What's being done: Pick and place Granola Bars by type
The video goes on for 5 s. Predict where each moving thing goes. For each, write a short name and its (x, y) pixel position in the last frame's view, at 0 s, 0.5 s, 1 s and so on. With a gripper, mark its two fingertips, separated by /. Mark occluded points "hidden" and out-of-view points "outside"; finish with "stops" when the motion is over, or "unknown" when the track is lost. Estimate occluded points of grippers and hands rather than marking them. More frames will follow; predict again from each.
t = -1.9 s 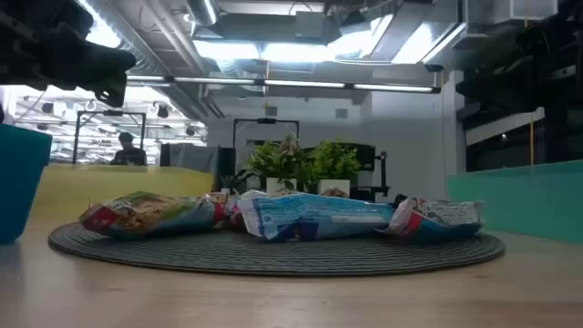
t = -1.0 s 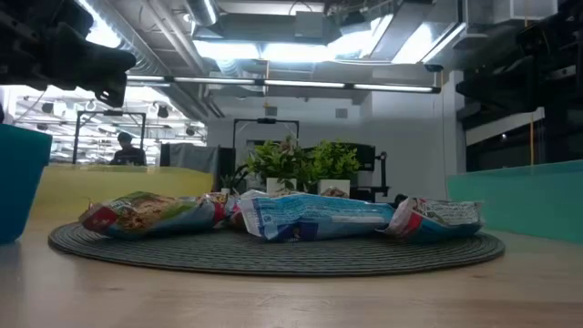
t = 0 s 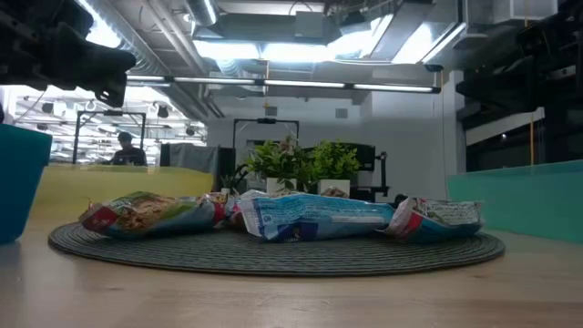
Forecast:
robot's right gripper: (459, 89)/(456, 91) (459, 90)/(456, 91) (459, 89)/(456, 91) (459, 89)/(456, 90) (459, 89)/(456, 90) (459, 89)/(456, 90) (458, 87)/(456, 88) (458, 73)/(456, 76) (444, 46)/(430, 62) (446, 26)/(419, 49) (425, 66)/(400, 86)

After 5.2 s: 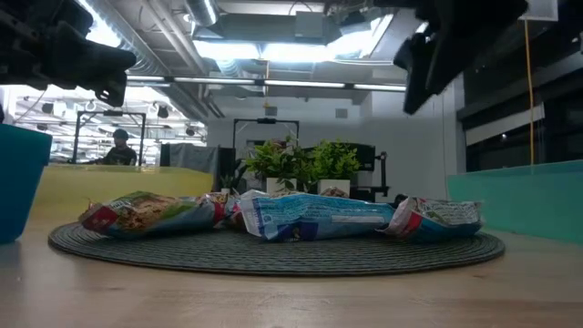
blue and red granola bar: (432, 220) (430, 220) (428, 220) (425, 220) (423, 219) (421, 206) (418, 155) (401, 211) (401, 211) (399, 205) (391, 173)
robot's right gripper: (435, 96)/(411, 116) (491, 151)/(437, 165) (480, 232)/(426, 219) (446, 232)/(404, 214) (443, 230)/(413, 219) (436, 227)/(420, 221) (429, 160)/(416, 162) (424, 121)/(414, 124) (423, 188)/(408, 179) (416, 229)/(401, 217) (408, 225)/(404, 221)

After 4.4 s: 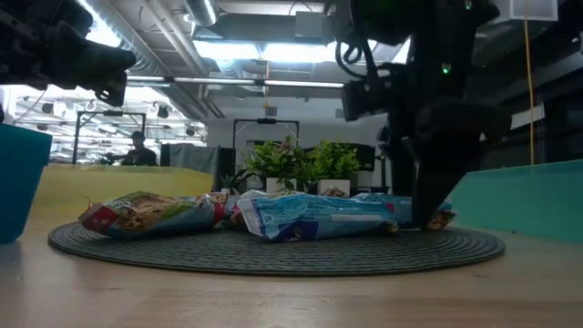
blue and red granola bar: (401, 211) (393, 179) (385, 147) (376, 107) (410, 63) (490, 13) (552, 105) (570, 142) (570, 143) hidden hidden
robot's right gripper: (416, 225)/(399, 213) (409, 226)/(403, 220) (415, 208)/(413, 206) (393, 120)/(392, 121) (427, 73)/(427, 73) (506, 30)/(507, 33) outside outside outside outside outside

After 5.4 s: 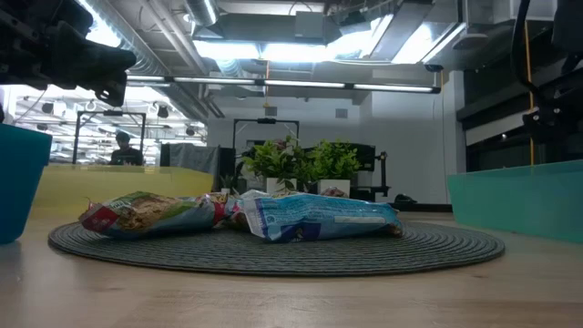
robot's right gripper: outside outside (565, 148)/(571, 154) (521, 128)/(522, 139) (408, 94)/(405, 100) (337, 134)/(333, 130) (338, 140)/(331, 136) (345, 182)/(338, 171) (356, 198)/(351, 190) (373, 226)/(367, 215) (362, 223)/(360, 217)

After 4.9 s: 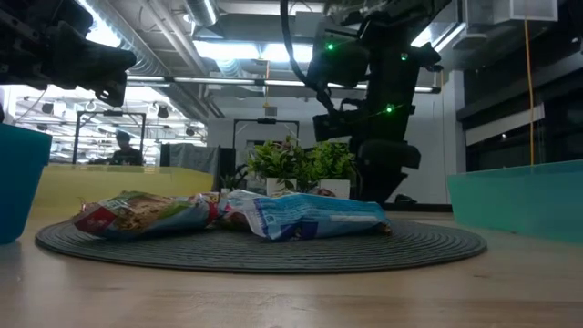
blue and orange granola bar: (341, 204) (337, 178) (334, 152) (325, 122) (261, 49) (258, 42) (255, 36) (252, 28) (250, 19) (249, 17) (245, 14)
robot's left gripper: (133, 59)/(133, 59) (133, 60)/(132, 59) (133, 59)/(132, 59) (133, 60)/(132, 59) (133, 56)/(133, 56) (139, 53)/(137, 51) (126, 10)/(114, 1) (169, 6)/outside (221, 1)/outside outside outside
robot's right gripper: (362, 224)/(360, 216) (362, 219)/(362, 218) (368, 162)/(368, 162) (355, 139)/(356, 139) (292, 83)/(293, 85) (286, 77)/(287, 79) (279, 68)/(280, 70) (274, 62)/(275, 64) (262, 44)/(263, 46) (260, 48)/(261, 49) (252, 33)/(253, 35)

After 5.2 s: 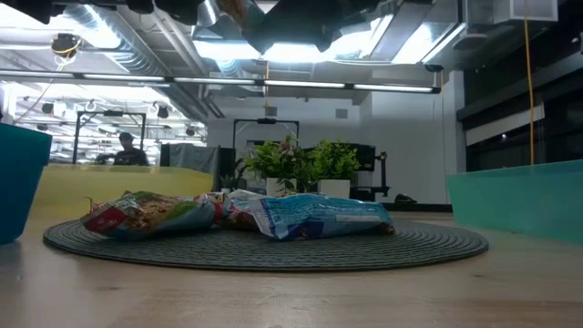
blue and orange granola bar: (243, 13) (238, 15) (238, 19) (239, 27) (235, 38) (191, 34) (117, 14) (58, 0) hidden hidden hidden
robot's left gripper: outside outside outside outside (227, 19)/(227, 19) outside outside outside outside outside outside
robot's right gripper: (252, 33)/(253, 35) (251, 30)/(253, 34) (256, 40)/(257, 43) (264, 52)/(267, 62) (281, 74)/(285, 87) (303, 105)/(309, 109) stops

